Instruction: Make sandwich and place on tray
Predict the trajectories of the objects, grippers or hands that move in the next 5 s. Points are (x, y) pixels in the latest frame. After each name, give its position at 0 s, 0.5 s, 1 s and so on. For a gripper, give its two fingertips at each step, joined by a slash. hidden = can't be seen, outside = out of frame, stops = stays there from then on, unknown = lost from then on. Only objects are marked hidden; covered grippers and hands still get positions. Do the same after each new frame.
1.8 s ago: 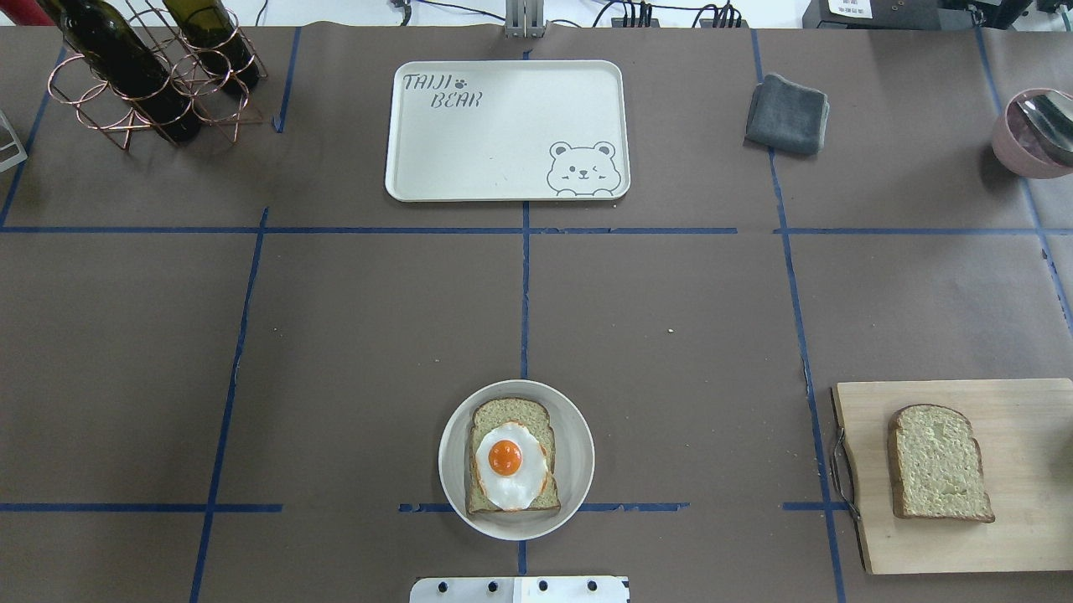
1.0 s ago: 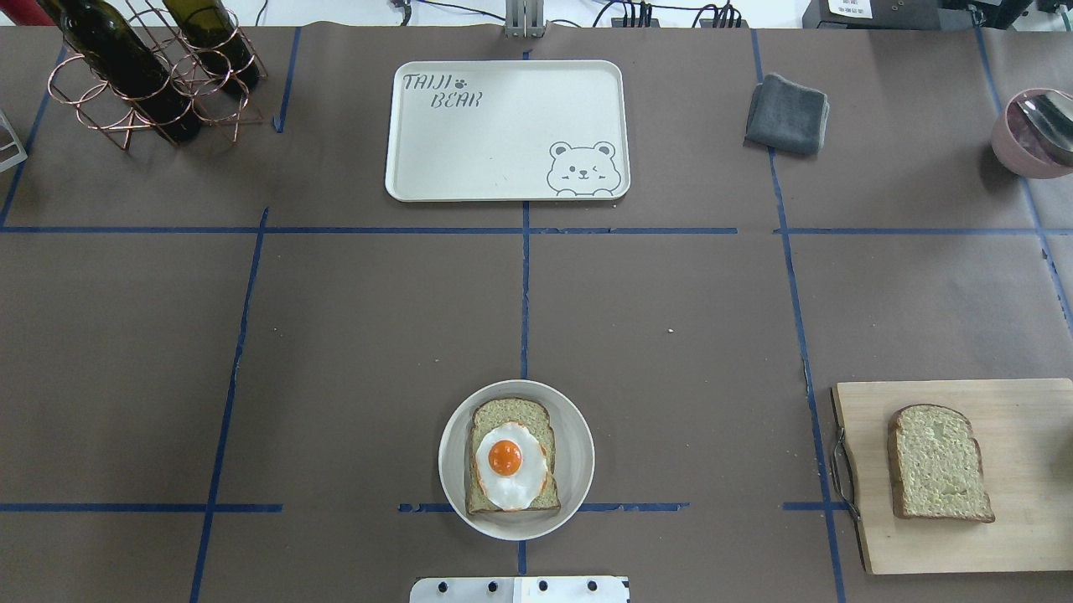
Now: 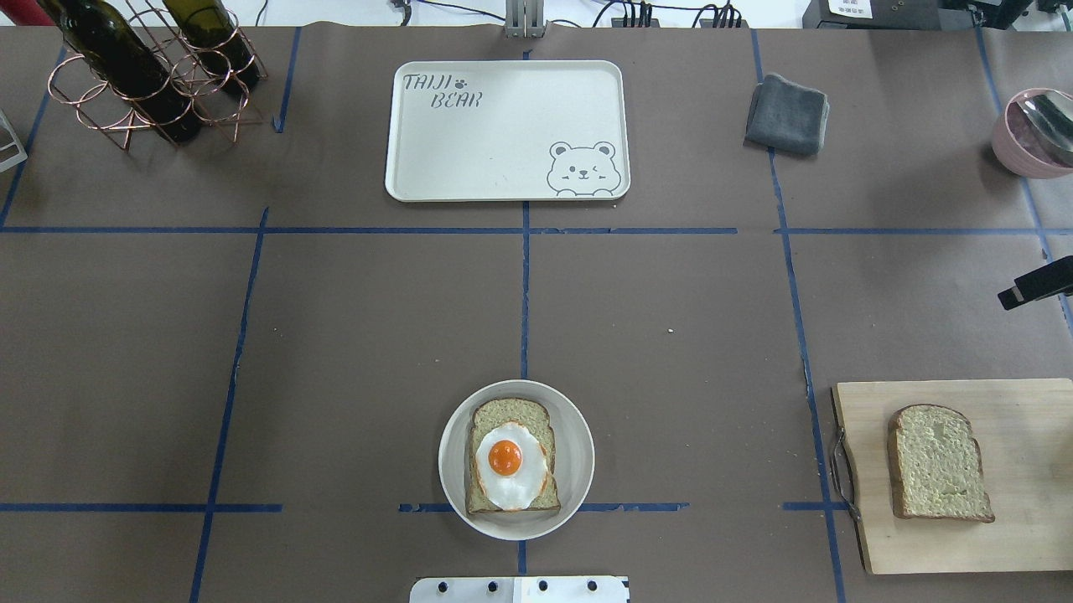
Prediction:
plain bread slice: (941, 464) (941, 464) (941, 464) (941, 464) (941, 464) (930, 460) (889, 446) (813, 426) (653, 428) (517, 434) (510, 448)
robot's right gripper: (1004, 305)/(1059, 293) (960, 386)/(1016, 388) (952, 439)/(1003, 449) (953, 456)/(997, 466) (964, 461)/(979, 465) (960, 458)/(965, 459) (943, 451)/(948, 453) (848, 417)/(851, 418) (659, 409)/(662, 410) (553, 432)/(557, 433) (548, 450)/(551, 451)

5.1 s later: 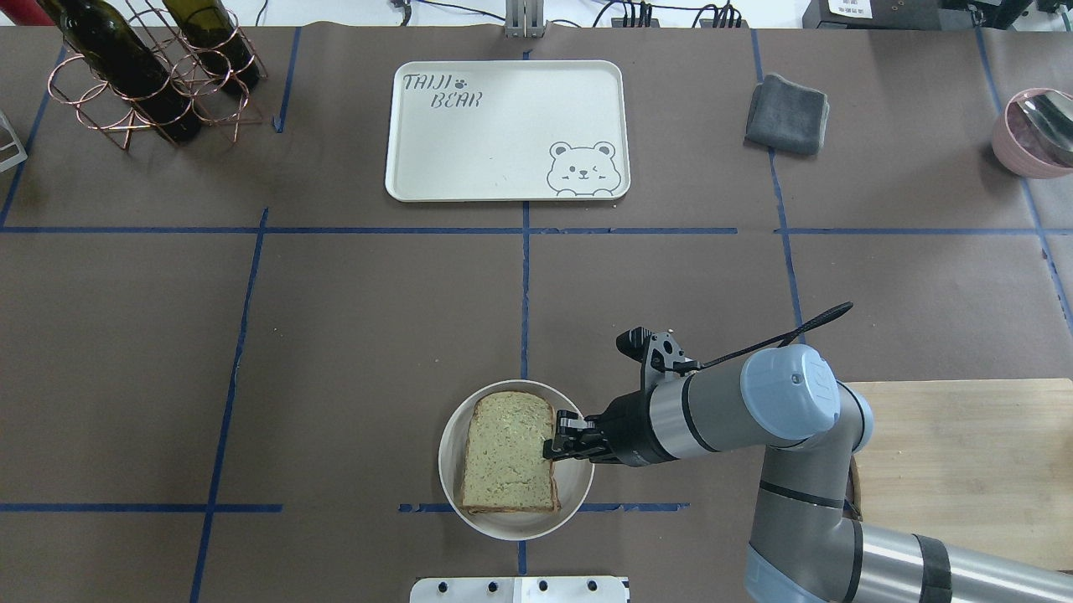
plain bread slice: (510, 451) (510, 451) (510, 451) (510, 451) (510, 451) (510, 451) (510, 451) (524, 404) (539, 355) (553, 305) (542, 242)
round white plate: (516, 459) (516, 459) (516, 459) (516, 459) (516, 459) (516, 459) (516, 459) (529, 414) (543, 366) (557, 318) (545, 258)
bread slice with egg topping: (511, 457) (511, 457) (511, 457) (511, 457) (511, 457) (511, 457) (511, 457) (526, 415) (541, 369) (557, 323) (545, 263)
fried egg: hidden hidden hidden hidden hidden hidden hidden hidden hidden (558, 320) (546, 263)
robot's left gripper: outside outside (27, 267)/(71, 269) (244, 348)/(290, 334) (367, 441)/(407, 426) (434, 460)/(464, 450) (439, 474)/(464, 466) (449, 475)/(462, 470) (474, 467)/(477, 466) (500, 367)/(502, 365) (500, 246)/(501, 243)
robot's right gripper: (548, 450)/(551, 451) (543, 438)/(571, 448) (654, 370)/(702, 396) (782, 314)/(829, 342) (810, 310)/(859, 333) (810, 310)/(860, 331) (810, 310)/(860, 331) (810, 310)/(860, 332) (812, 311)/(861, 333) (821, 311)/(870, 333) (833, 308)/(883, 331)

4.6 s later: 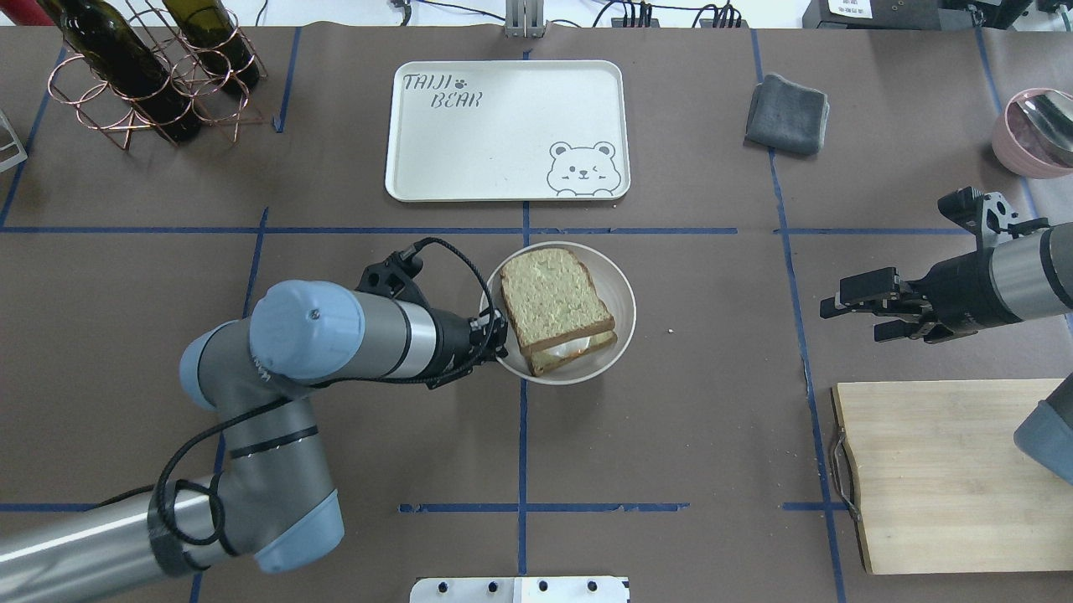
plain bread slice: (555, 300) (540, 236) (525, 172) (510, 108) stops
round white plate: (558, 313) (543, 252) (528, 191) (514, 130) stops
bread slice with egg topping: (558, 318) (543, 256) (528, 195) (514, 133) stops
fried egg: (558, 320) (545, 257) (532, 194) (519, 131) stops
robot's left gripper: (500, 353)/(502, 352) (499, 233)/(501, 230) (484, 173)/(486, 171) (484, 173)/(488, 166) (445, 185)/(455, 173) (318, 218)/(338, 210) (81, 193)/(137, 206) outside outside outside outside
robot's right gripper: (822, 311)/(872, 333) (834, 308)/(884, 330) (833, 307)/(882, 329) (828, 305)/(878, 327) (836, 298)/(885, 322) (887, 266)/(944, 282) (993, 245)/(1057, 244) outside outside outside outside

